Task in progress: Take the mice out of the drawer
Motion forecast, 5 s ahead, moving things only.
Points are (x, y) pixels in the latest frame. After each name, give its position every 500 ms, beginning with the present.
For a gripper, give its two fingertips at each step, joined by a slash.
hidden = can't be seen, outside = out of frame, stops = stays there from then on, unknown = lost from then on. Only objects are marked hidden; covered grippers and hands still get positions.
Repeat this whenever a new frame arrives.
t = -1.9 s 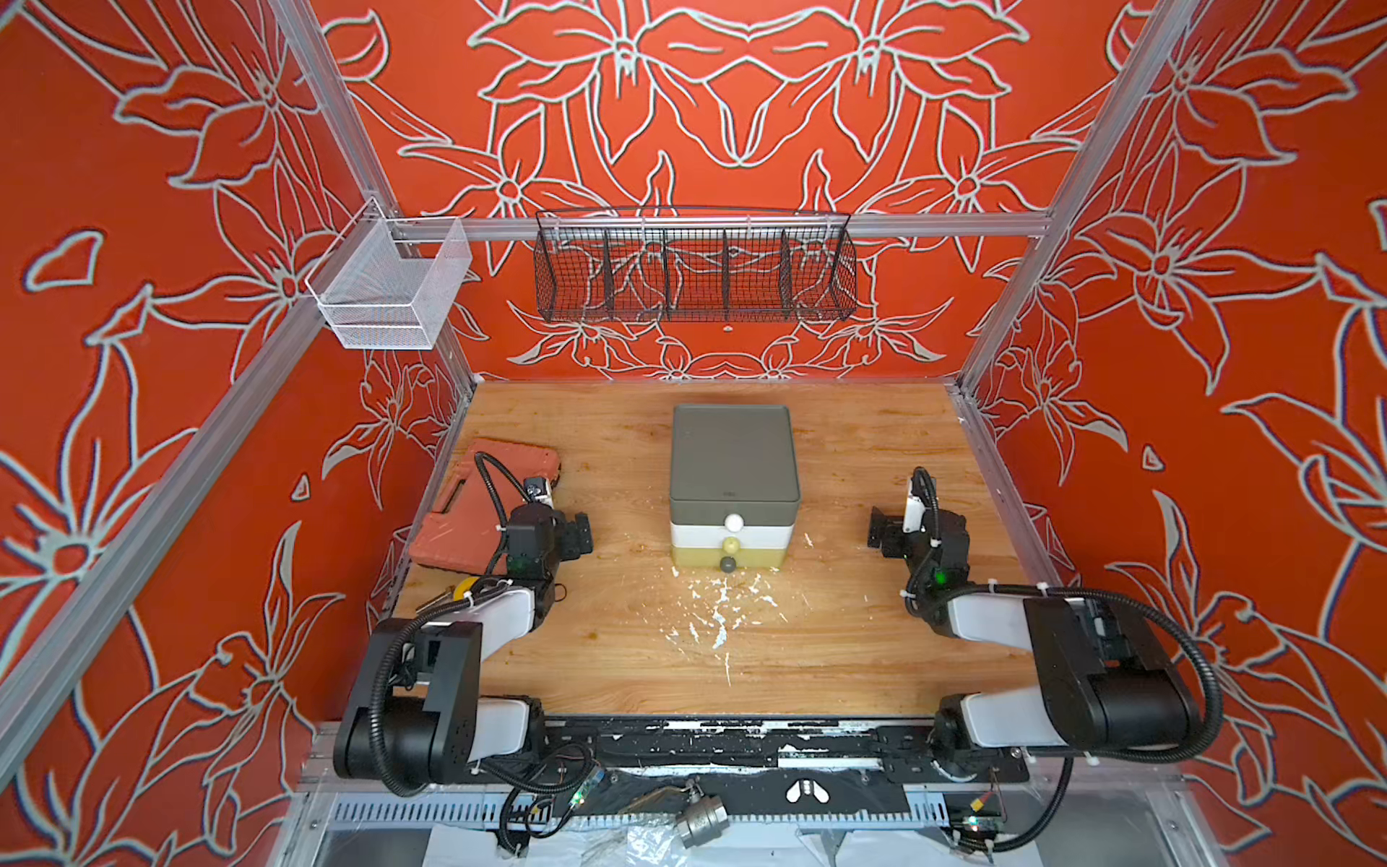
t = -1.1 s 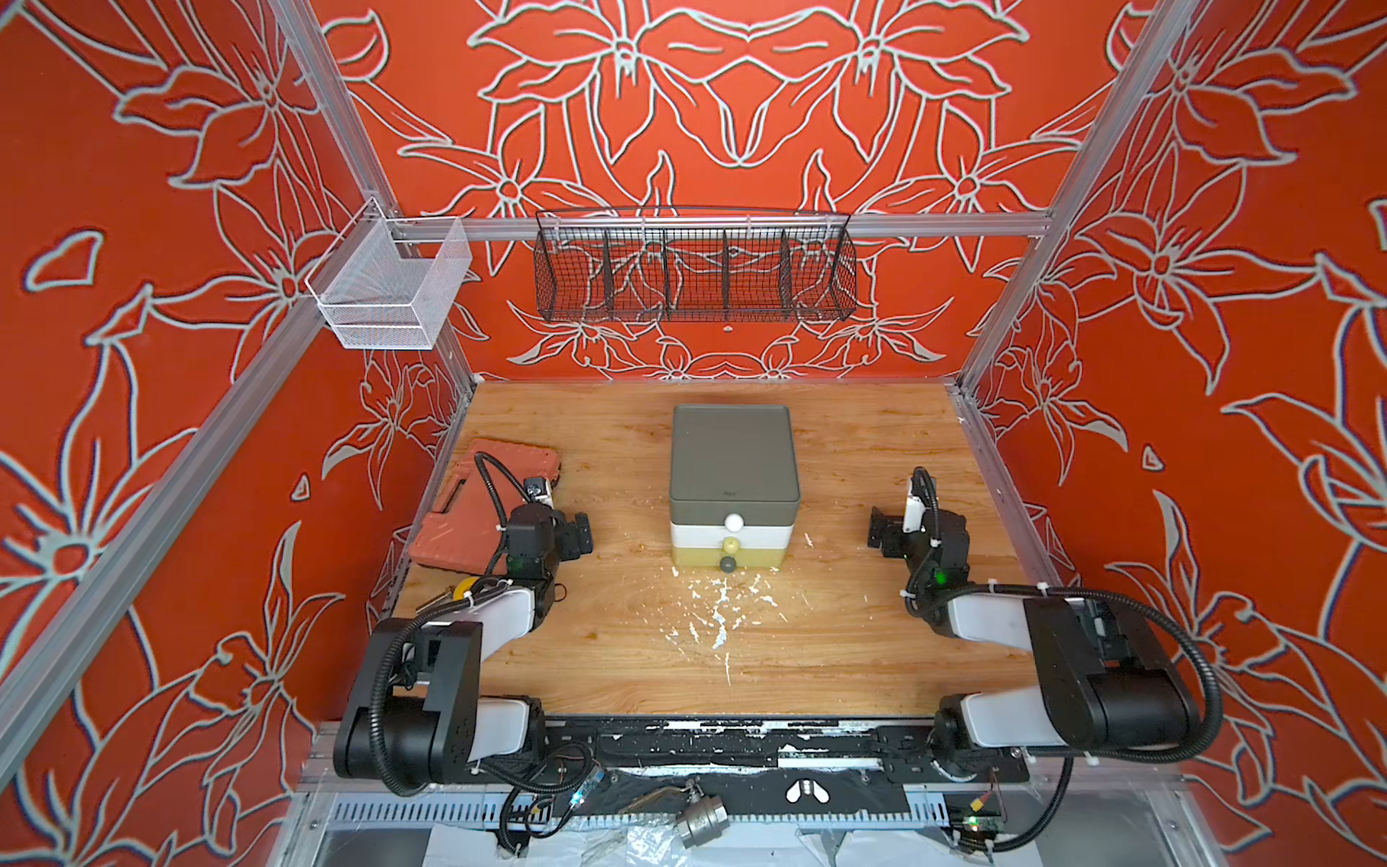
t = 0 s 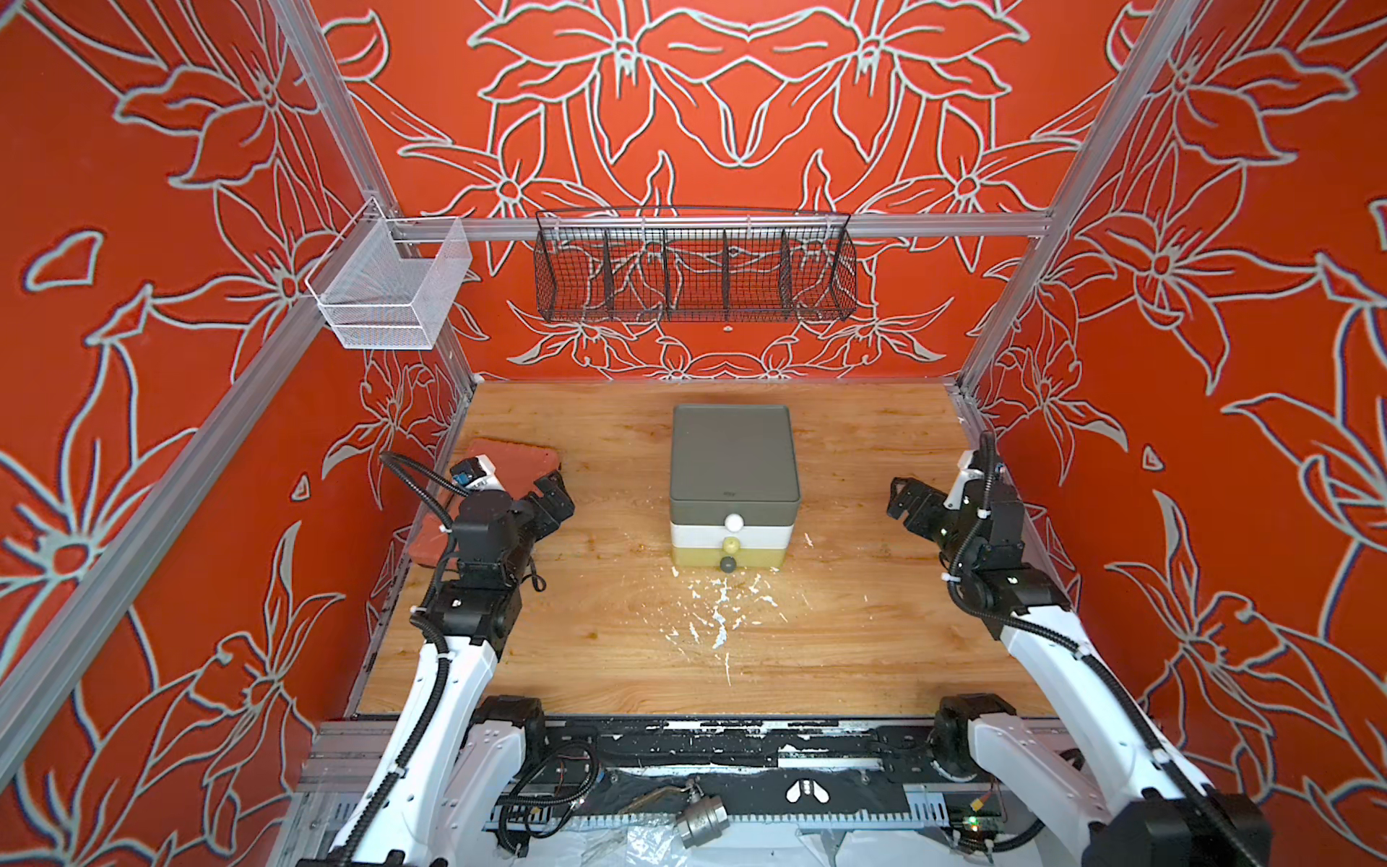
small drawer cabinet with olive top: (732, 481) (732, 481) (732, 481) (712, 474) (707, 473) (707, 473) (707, 471) (711, 464) stops
olive drawer with white knob: (732, 468) (732, 468) (732, 468) (712, 460) (707, 457) (707, 457) (707, 456) (711, 449) stops
white drawer with yellow knob: (730, 490) (730, 490) (730, 490) (711, 481) (707, 479) (707, 479) (707, 478) (711, 471) stops
left gripper: (557, 473)/(572, 507) (622, 481)/(627, 511) (687, 490)/(682, 515) (710, 499)/(704, 519) (694, 483)/(689, 510) (687, 466)/(685, 489) (682, 464)/(679, 485) stops
right gripper: (895, 479)/(889, 512) (832, 463)/(832, 489) (769, 447)/(776, 466) (730, 417)/(736, 432) (760, 439)/(770, 458) (725, 512)/(740, 532) (715, 502)/(728, 526) (726, 489)/(737, 514) stops

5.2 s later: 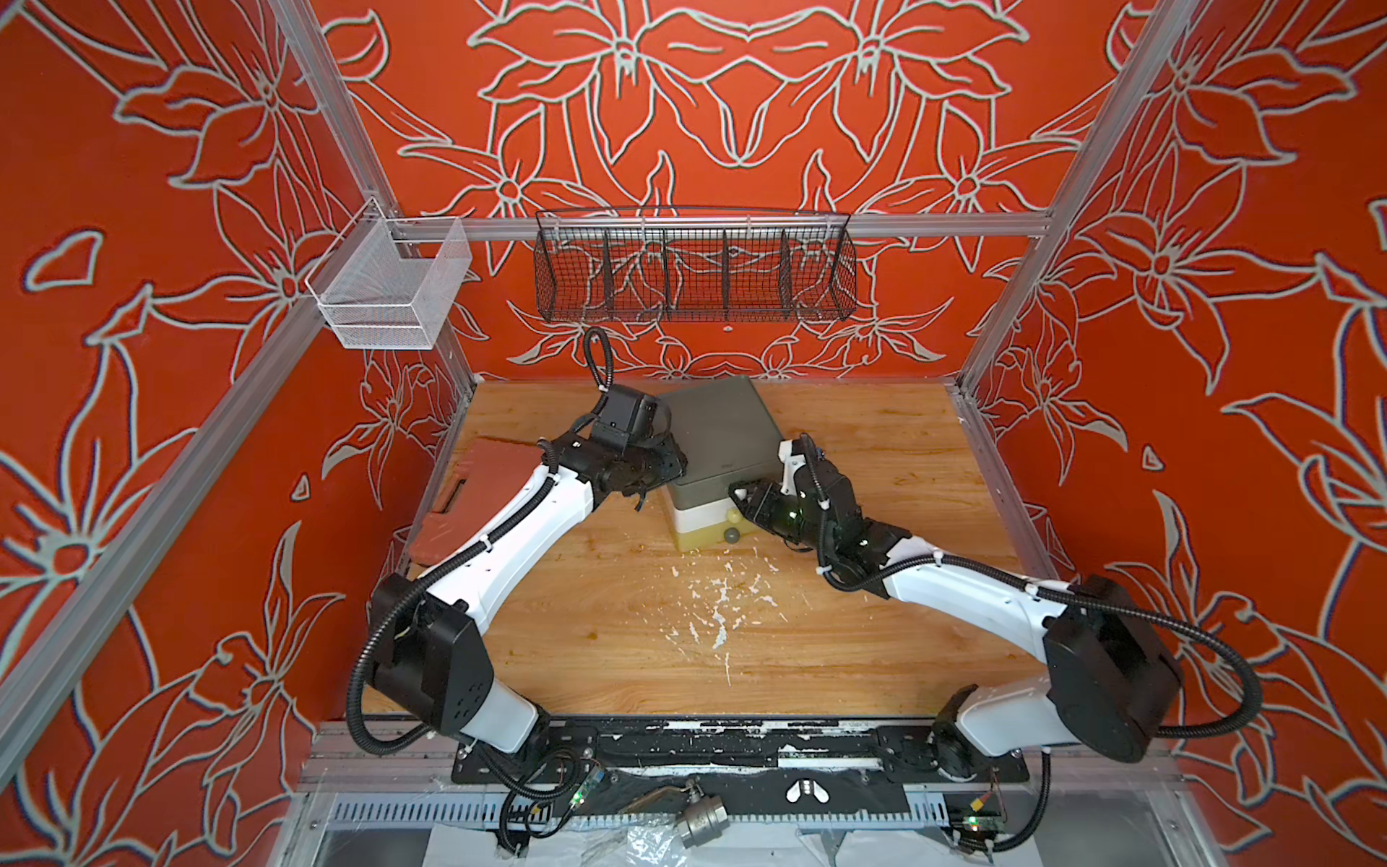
olive drawer with white knob: (713, 442) (722, 455) (737, 484) (747, 505) (752, 517) stops
silver mouse: hidden (698, 470) (712, 494) (722, 512) (726, 521) (726, 522) (726, 522) (726, 523) (728, 523) (729, 524) (748, 515)
black mouse: hidden (752, 462) (769, 485) (781, 502) stops
left gripper: (683, 455)/(680, 475) (680, 451)/(678, 470) (681, 451)/(679, 470) (683, 451)/(680, 470) (683, 451)/(681, 471) (679, 456)/(677, 479) (655, 479)/(653, 507) (650, 496)/(646, 525) stops
right gripper: (732, 488)/(741, 505) (741, 499)/(750, 516) (759, 528)/(769, 545) (770, 549)/(781, 566) (785, 554)/(796, 577) (792, 535)/(803, 569) (722, 503)/(740, 535) (709, 514)/(746, 526) (711, 517)/(746, 522) (712, 521)/(747, 518) (730, 513)/(765, 507)

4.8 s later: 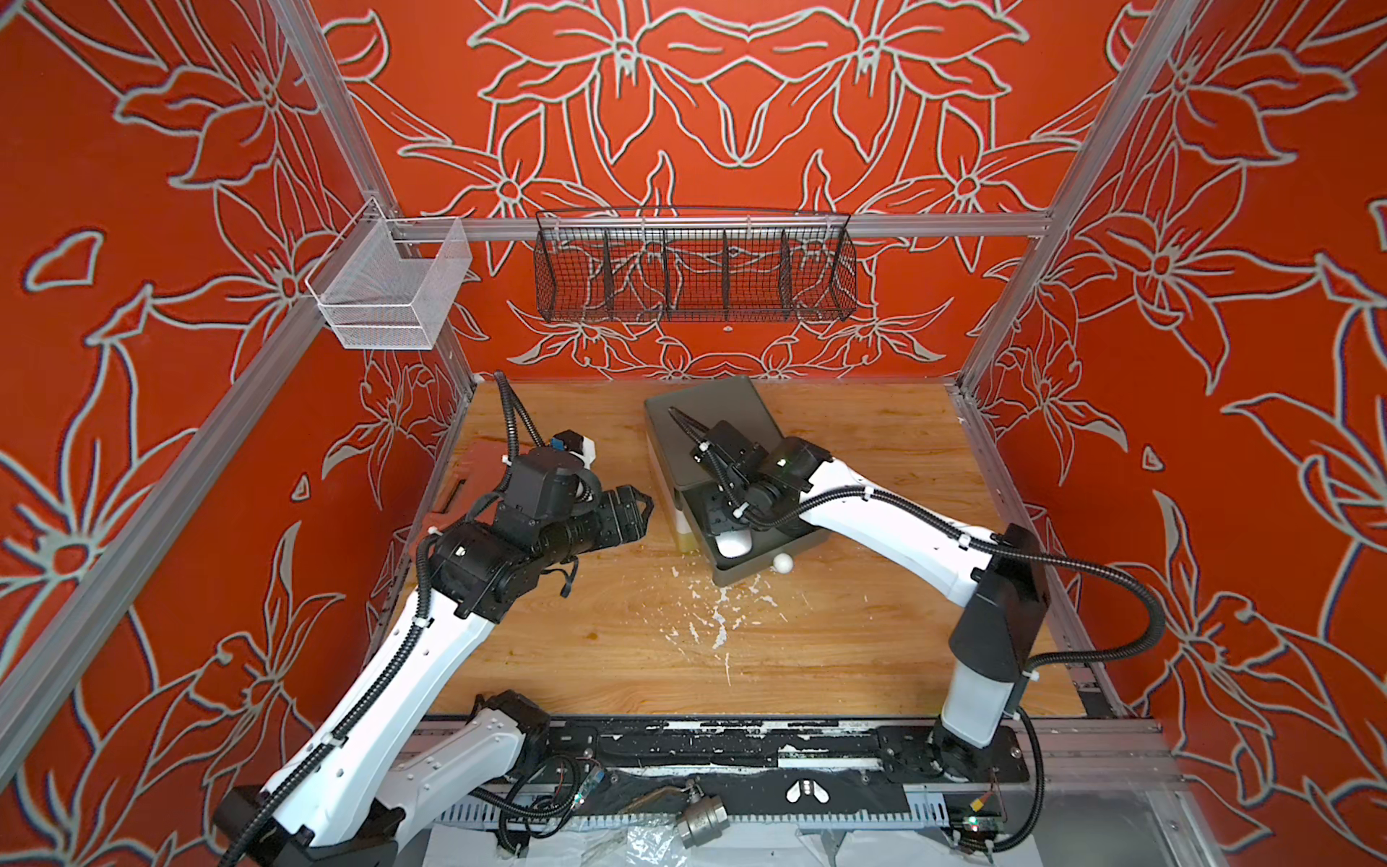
silver mouse: (730, 525) (774, 501) (817, 478) (859, 470) (862, 492) (861, 508) stops
left gripper: (650, 496)/(646, 525) (667, 496)/(662, 523) (684, 495)/(677, 521) (703, 496)/(696, 522) (716, 495)/(710, 521) (723, 493)/(716, 519) (723, 492)/(716, 518) (713, 497)/(707, 523) (700, 508)/(694, 536) (712, 510)/(706, 537) (719, 509)/(712, 535)
right gripper: (713, 522)/(748, 516) (756, 498)/(792, 494) (798, 474)/(836, 473) (840, 466)/(876, 466) (845, 488)/(879, 488) (845, 502)/(879, 503) (842, 501)/(882, 506) (849, 469)/(876, 476) (829, 460)/(851, 477) (782, 492)/(814, 513) (765, 508)/(801, 524)

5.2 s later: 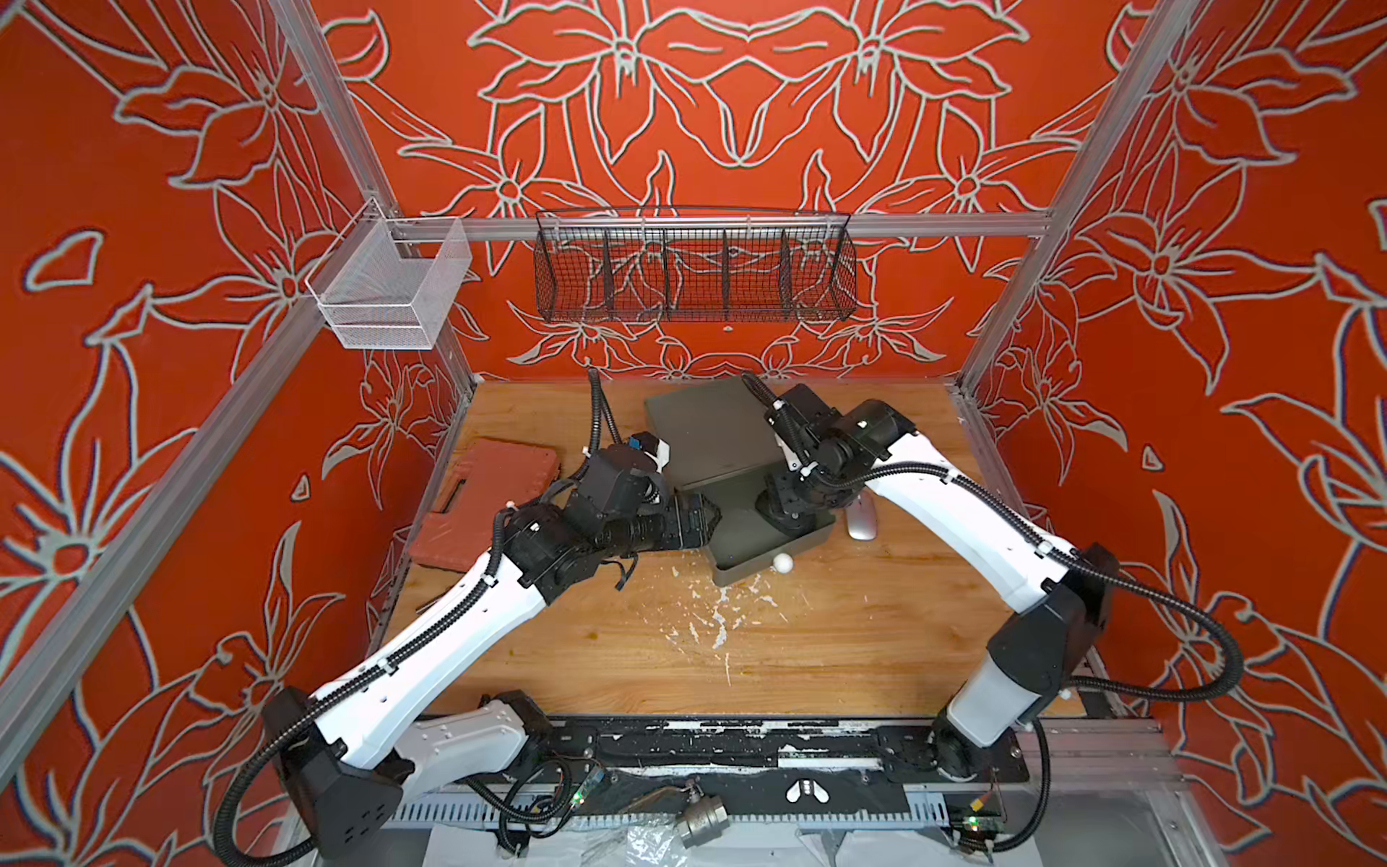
black mouse: (784, 512) (784, 512) (769, 513) (754, 514) (752, 514) (752, 514) (752, 513) (754, 507) (804, 514) (857, 520) (884, 534)
right gripper: (767, 509)/(802, 522) (763, 507)/(798, 520) (748, 505)/(782, 522) (732, 503)/(767, 525) (729, 508)/(768, 523) (733, 518)/(772, 515) (735, 517)/(772, 508) (737, 512)/(772, 503) (785, 516)/(822, 512) (838, 521)/(876, 521) (865, 533)/(903, 536)

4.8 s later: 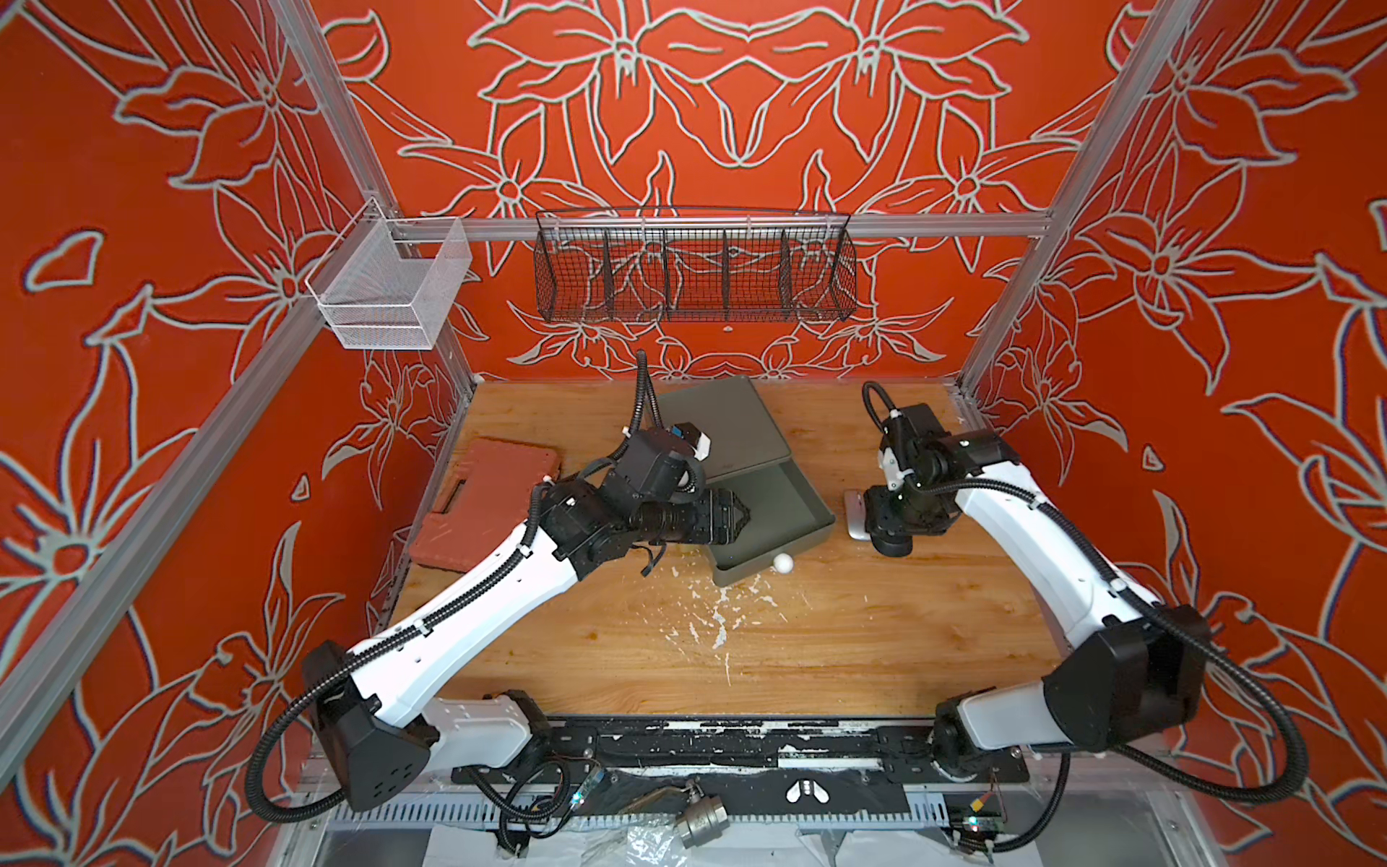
olive drawer with white knob: (752, 518) (752, 518) (752, 518) (752, 518) (752, 518) (752, 518) (752, 518) (752, 518) (740, 506) (725, 472) (716, 448)
black mouse: (889, 525) (877, 548) (868, 566) stops
left gripper: (748, 505)/(739, 531) (737, 506)/(729, 534) (729, 507)/(720, 535) (726, 507)/(717, 535) (722, 501)/(713, 529) (678, 449)/(676, 477) (680, 440)/(679, 464) (684, 445)/(682, 467) stops
right gripper: (869, 525)/(908, 527) (859, 547)/(896, 549) (851, 564)/(887, 566) (847, 570)/(884, 572) (852, 544)/(889, 553) (867, 538)/(884, 561) (831, 555)/(852, 579) (801, 562)/(821, 584) (769, 546)/(787, 567) (752, 511)/(765, 534) (743, 486)/(752, 509)

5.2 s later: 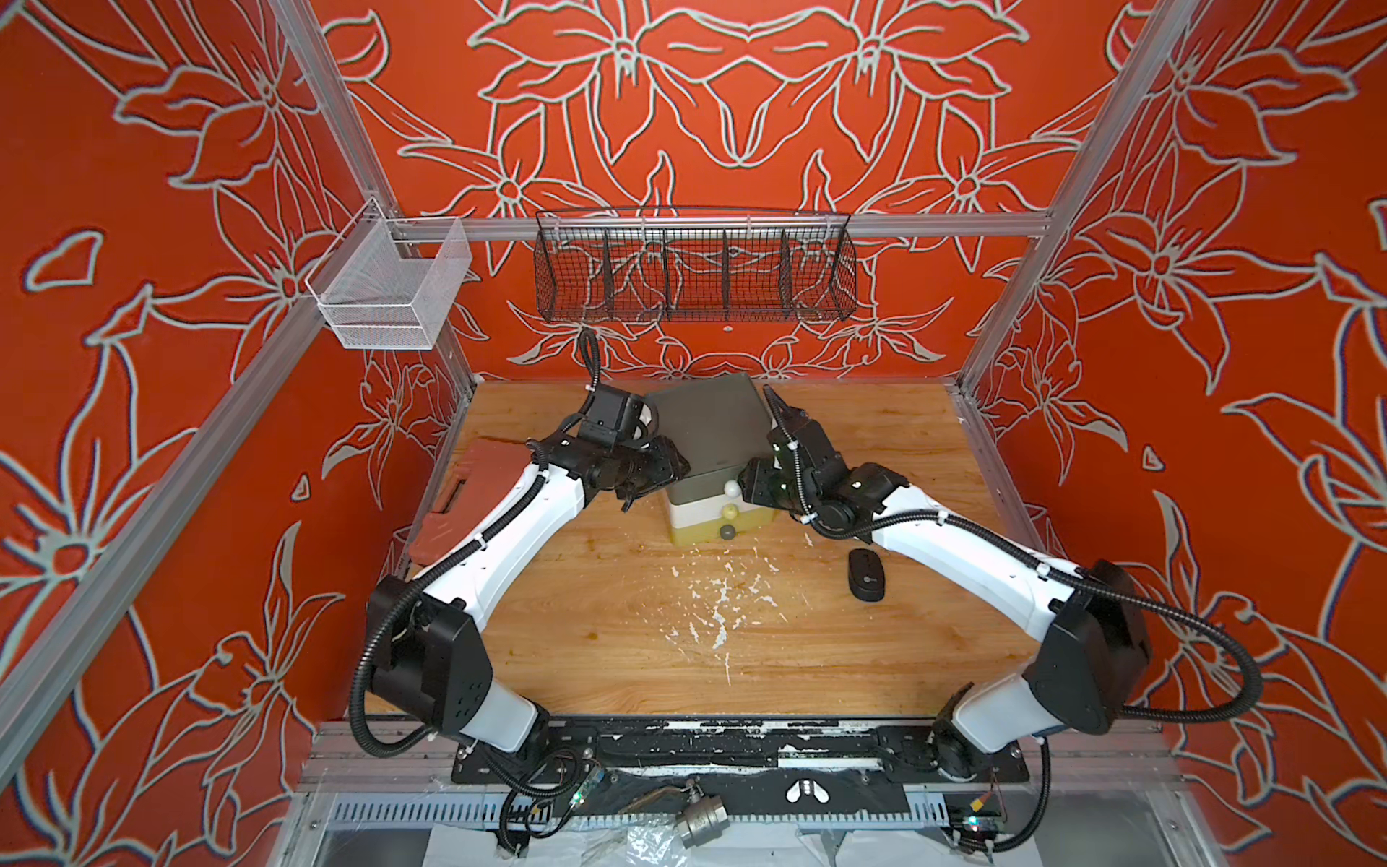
white drawer with yellow knob: (713, 462) (713, 462) (713, 462) (713, 462) (713, 462) (713, 462) (723, 485) (736, 511) (743, 525) (748, 538) (748, 540)
black mouse: hidden hidden hidden hidden hidden hidden (698, 504) (709, 523) (714, 534) (720, 547) (720, 548)
dark grey mouse: hidden hidden hidden hidden hidden hidden (746, 494) (758, 514) (764, 526) (769, 540) (769, 542)
right gripper: (739, 477)/(748, 501) (737, 498)/(753, 522) (727, 520)/(746, 544) (722, 509)/(739, 534) (725, 507)/(739, 528) (728, 505)/(739, 521) (741, 525)/(751, 540) (756, 552)/(766, 567) (760, 567)/(771, 583) (765, 578)/(776, 599) (765, 568)/(778, 600)

